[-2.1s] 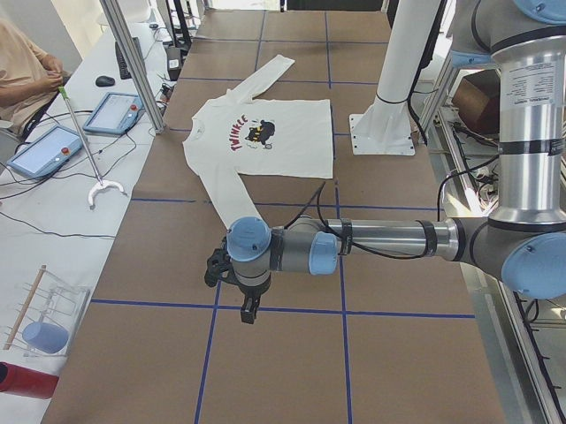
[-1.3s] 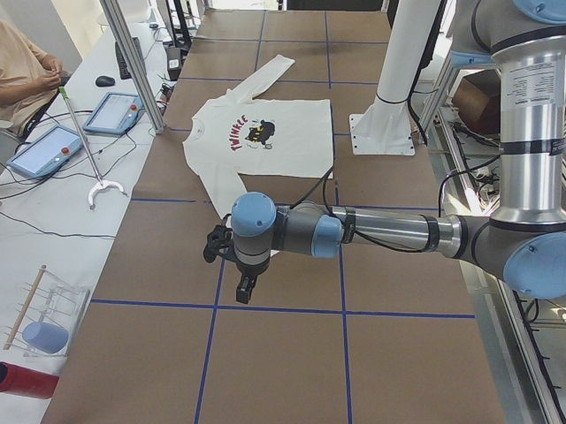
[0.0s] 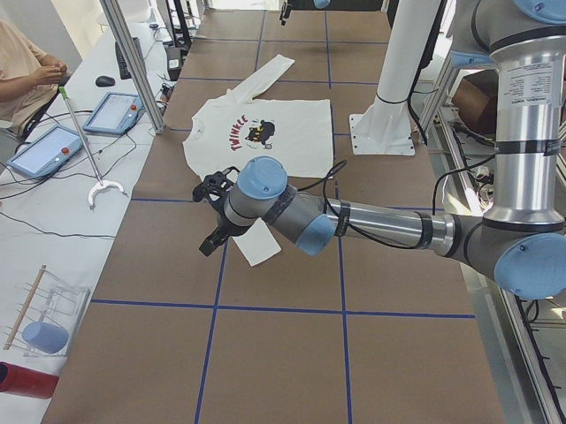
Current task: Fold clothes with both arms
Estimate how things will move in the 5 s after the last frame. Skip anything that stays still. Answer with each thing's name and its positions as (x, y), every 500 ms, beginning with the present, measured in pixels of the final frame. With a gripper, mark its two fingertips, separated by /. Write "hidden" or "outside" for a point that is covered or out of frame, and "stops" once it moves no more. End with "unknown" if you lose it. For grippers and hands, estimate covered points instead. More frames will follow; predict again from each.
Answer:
robot's left gripper: (208, 251)/(232, 229) (208, 250)/(232, 229) (209, 251)/(232, 229) (209, 251)/(232, 229) (210, 252)/(233, 230) (212, 254)/(236, 232) (214, 256)/(237, 234) (217, 260)/(240, 237) (218, 264)/(241, 241) (220, 269)/(241, 246) (216, 264)/(239, 241)
robot's right gripper: (282, 25)/(281, 20) (277, 46)/(277, 42) (278, 56)/(277, 52) (280, 58)/(279, 54) (279, 57)/(279, 57) (277, 56)/(277, 55) (264, 51)/(264, 51) (238, 51)/(238, 51) (223, 92)/(223, 92) (224, 128)/(225, 127) (219, 132)/(225, 125)

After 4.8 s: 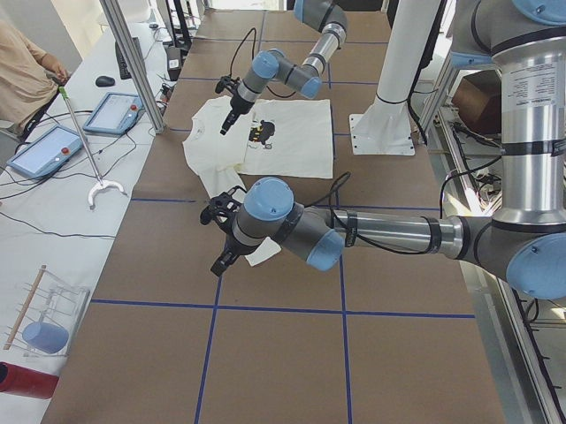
robot's left gripper: (219, 269)/(241, 245) (208, 251)/(231, 229) (222, 220)/(244, 199) (243, 225)/(263, 206) (258, 245)/(276, 228) (267, 252)/(284, 239) (266, 253)/(282, 240) (265, 252)/(279, 241) (271, 248)/(272, 248) (254, 228)/(254, 227) (217, 172)/(217, 172)
robot's right gripper: (222, 133)/(225, 129) (210, 119)/(219, 109) (215, 83)/(220, 72) (234, 50)/(233, 40) (257, 24)/(253, 17) (266, 16)/(262, 9) stops

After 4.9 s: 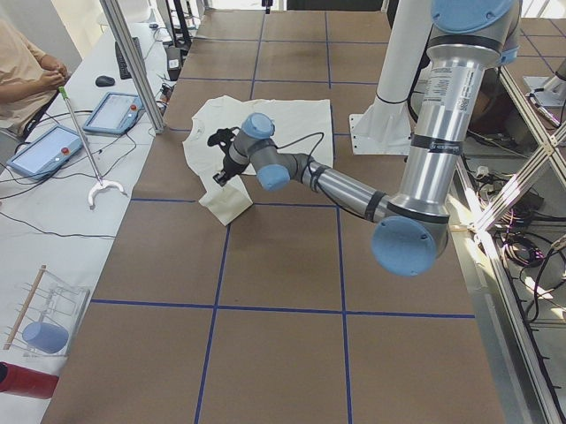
robot's left gripper: (221, 184)/(222, 183) (208, 110)/(209, 110) (230, 78)/(230, 78) (246, 85)/(246, 83) (244, 88)/(249, 77) (244, 86)/(253, 73) (242, 94)/(255, 81) (241, 90)/(256, 78) (232, 97)/(251, 87) (228, 100)/(249, 90) (228, 100)/(249, 91)
robot's right gripper: (268, 14)/(264, 8) (268, 14)/(265, 7) (269, 13)/(266, 6) (270, 13)/(266, 6) (269, 12)/(265, 5) (263, 16)/(261, 10) (249, 49)/(248, 41) (241, 82)/(241, 72) (242, 107)/(243, 95) (247, 117)/(246, 105) (248, 114)/(246, 103)

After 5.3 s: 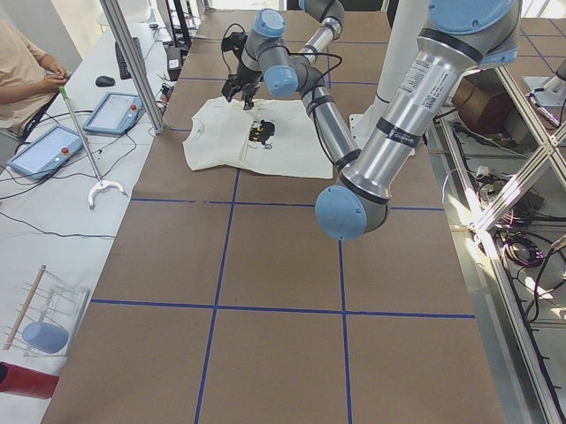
robot's left gripper: (228, 100)/(249, 91) (229, 101)/(249, 91) (231, 107)/(249, 95) (251, 123)/(262, 106) (280, 139)/(285, 120) (311, 158)/(310, 145) (325, 172)/(323, 160) (327, 178)/(325, 167) (329, 179)/(327, 169) (328, 177)/(327, 171) (328, 172)/(328, 172)
robot's right gripper: (245, 109)/(243, 99) (240, 92)/(237, 85) (238, 88)/(235, 75) (261, 81)/(264, 72) (296, 78)/(302, 73) (312, 77)/(318, 73) stops

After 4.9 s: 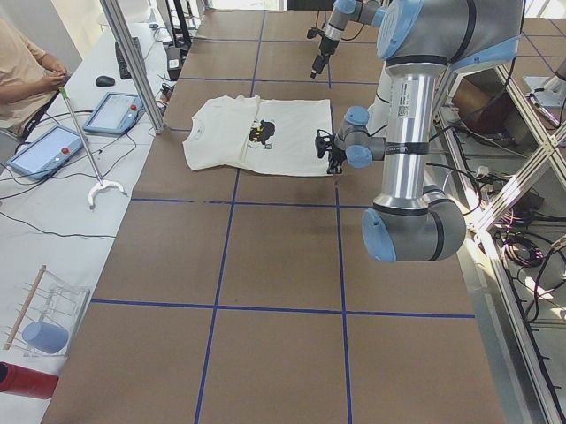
white long-sleeved shirt: (258, 136) (258, 135) (257, 133) (256, 132) (256, 132) (257, 131) (258, 130) (263, 133) (268, 136) stops
robot's left gripper: (328, 172)/(328, 172) (329, 166)/(329, 166) (330, 159)/(330, 159) (330, 157)/(330, 157) (330, 157)/(330, 157) (330, 157)/(330, 157) (336, 142)/(336, 142) (355, 112)/(355, 112) (330, 115)/(330, 115) (281, 123)/(281, 122) (253, 137)/(253, 137)
robot's right gripper: (312, 78)/(318, 74) (315, 85)/(321, 81) (323, 92)/(327, 88) (326, 101)/(330, 96) (325, 102)/(327, 99) (324, 100)/(324, 100) (326, 89)/(326, 89) (340, 61)/(340, 61) (320, 59)/(320, 59) (285, 57)/(285, 57) (260, 75)/(260, 75)

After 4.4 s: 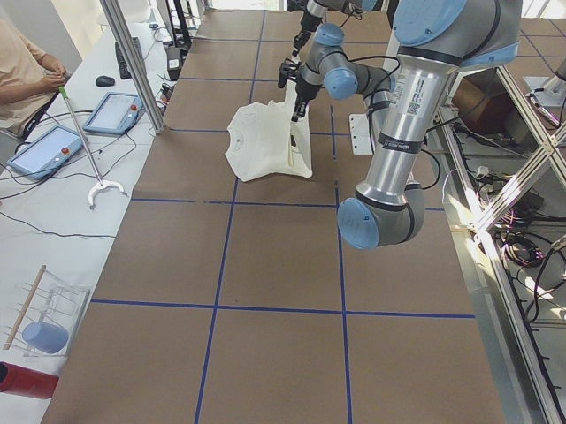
robot's left gripper: (293, 121)/(293, 121) (259, 131)/(259, 131) (242, 156)/(242, 156) (239, 166)/(239, 166) (239, 166)/(239, 166) (239, 169)/(241, 163) (249, 167)/(254, 151) (281, 172)/(285, 154) (295, 176)/(297, 161) (299, 179)/(301, 167) (300, 173)/(300, 172)
robot's right gripper: (294, 56)/(294, 56) (267, 69)/(267, 69) (249, 91)/(249, 91) (245, 95)/(245, 95) (242, 92)/(242, 92) (242, 97)/(246, 94) (244, 90)/(250, 82) (248, 85)/(253, 76) stops

